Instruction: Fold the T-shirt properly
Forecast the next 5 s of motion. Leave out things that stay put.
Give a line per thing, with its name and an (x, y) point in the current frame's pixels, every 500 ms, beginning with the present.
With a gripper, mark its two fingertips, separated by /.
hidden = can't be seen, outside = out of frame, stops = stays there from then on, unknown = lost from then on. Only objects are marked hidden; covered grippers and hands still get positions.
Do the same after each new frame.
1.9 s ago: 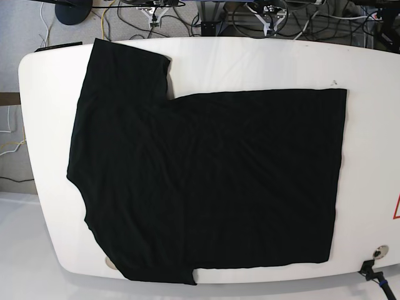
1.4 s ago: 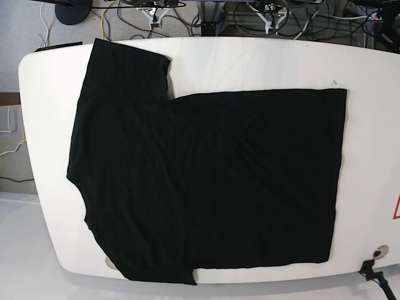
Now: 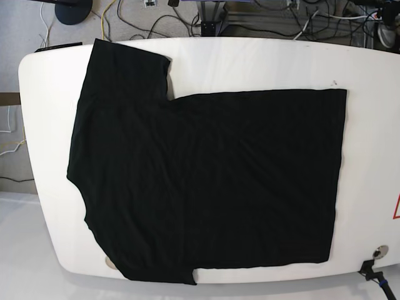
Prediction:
robot's left gripper: outside outside outside outside (330, 23)/(330, 23) (332, 45)/(332, 44) (345, 80)/(330, 75) (349, 82)/(336, 79) (394, 76)/(383, 79) stops
robot's right gripper: outside outside outside outside (56, 27)/(56, 27) (61, 82)/(61, 82) (66, 77)/(59, 77) (94, 75)/(86, 76) (103, 74)/(96, 74) (100, 80)/(94, 80) (100, 77)/(94, 77)

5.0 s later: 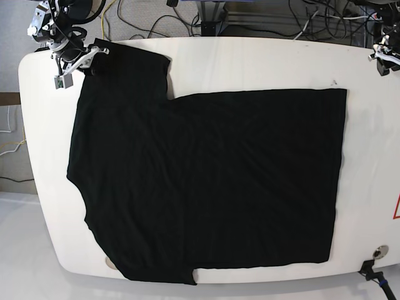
robot's left gripper: (394, 74)/(385, 78) (393, 75)/(383, 78) (391, 75)/(381, 79) (389, 77)/(379, 80) (383, 76)/(373, 79) (375, 82)/(365, 84) (368, 79)/(359, 82) (366, 79)/(356, 82) (364, 78)/(355, 80) (360, 81)/(351, 83) (363, 87)/(356, 90)
robot's right gripper: (100, 77)/(94, 77) (101, 71)/(94, 71) (98, 79)/(87, 79) (95, 79)/(92, 79) (94, 78)/(88, 78) (71, 96)/(65, 96) (70, 92)/(65, 92) (72, 85)/(67, 84) (73, 85)/(67, 85) (83, 91)/(77, 91) (85, 94)/(74, 92)

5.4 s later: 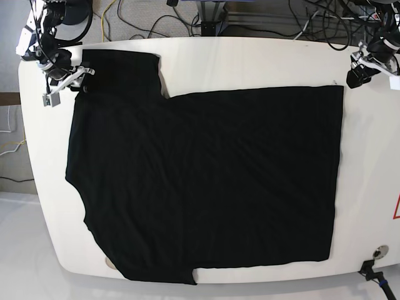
black T-shirt: (199, 171) (199, 171) (199, 171) (199, 171) (199, 171) (199, 171) (199, 171) (199, 168) (199, 155) (200, 153) (201, 160)
robot's left gripper: (362, 87)/(354, 90) (362, 87)/(354, 90) (363, 89)/(355, 92) (366, 92)/(358, 95) (369, 97)/(361, 101) (346, 102)/(338, 106) (329, 105)/(329, 105) (330, 103)/(330, 103) (332, 79)/(331, 79) (348, 77)/(348, 76) (356, 99)/(356, 99)
robot's right gripper: (93, 94)/(81, 92) (101, 99)/(89, 97) (101, 99)/(95, 99) (102, 97)/(101, 97) (103, 97)/(102, 97) (103, 97)/(102, 97) (104, 97)/(103, 97) (98, 95)/(98, 94) (82, 78)/(81, 78) (75, 81)/(75, 81) (69, 106)/(69, 106)

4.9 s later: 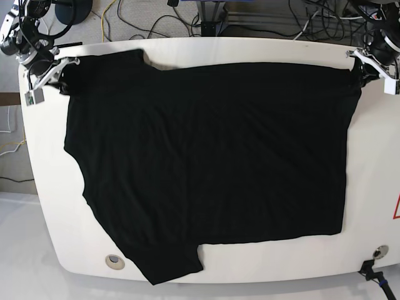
black T-shirt: (201, 156) (201, 185) stops
robot's left gripper: (355, 92)/(354, 92) (356, 134)/(356, 134) (351, 148)/(351, 148) (346, 158)/(345, 159) (352, 159)/(340, 160) (374, 164)/(362, 167) (377, 148)/(366, 153) (365, 134)/(354, 140) (346, 131)/(336, 136) (339, 135)/(338, 136) (340, 131)/(339, 131)
robot's right gripper: (72, 97)/(71, 97) (62, 155)/(61, 155) (75, 178)/(74, 178) (80, 176)/(79, 176) (87, 179)/(76, 178) (57, 184)/(43, 181) (41, 164)/(28, 160) (52, 155)/(38, 152) (56, 157)/(42, 153) (55, 148)/(55, 148) (65, 144)/(65, 144)

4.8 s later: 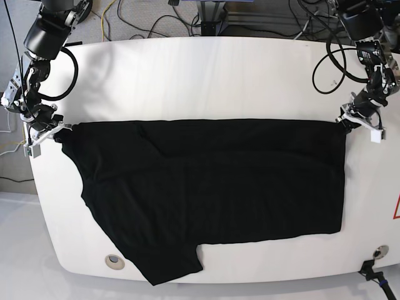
black T-shirt: (203, 186) (205, 184) (206, 183) (207, 182) (214, 176) (217, 173) (217, 173) (217, 173) (217, 173) (217, 173) (213, 167)
robot's left gripper: (342, 137)/(341, 137) (340, 128)/(340, 128) (341, 127)/(340, 127) (340, 123)/(340, 123) (344, 108)/(344, 108) (339, 105)/(338, 106) stops
robot's right gripper: (64, 145)/(64, 145) (67, 140)/(65, 140) (71, 145)/(62, 142) (75, 137)/(66, 135) (61, 106)/(59, 106) (71, 103)/(70, 103) (69, 117)/(63, 117) (75, 140)/(61, 137) (80, 144)/(67, 139) (73, 141)/(71, 140) (70, 127)/(70, 126)

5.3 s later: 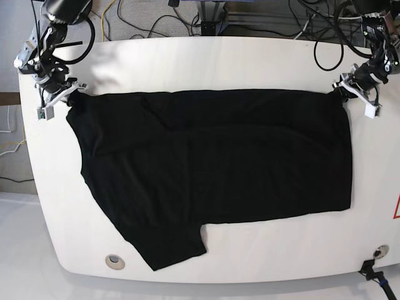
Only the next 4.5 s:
black T-shirt: (208, 162) (208, 137) (207, 125) stops
robot's left gripper: (338, 101)/(337, 101) (350, 85)/(349, 85) (355, 79)/(354, 79) (359, 81)/(349, 80) (359, 136)/(346, 132) (344, 183)/(331, 180) (329, 191)/(318, 191) (342, 177)/(331, 178) (344, 178)/(334, 179) (345, 178)/(334, 179)
robot's right gripper: (77, 108)/(76, 108) (78, 72)/(77, 72) (73, 61)/(71, 61) (76, 71)/(61, 72) (70, 107)/(53, 108) (92, 162)/(76, 164) (108, 191)/(94, 190) (112, 191)/(99, 188) (116, 188)/(103, 186) (113, 185)/(113, 185)

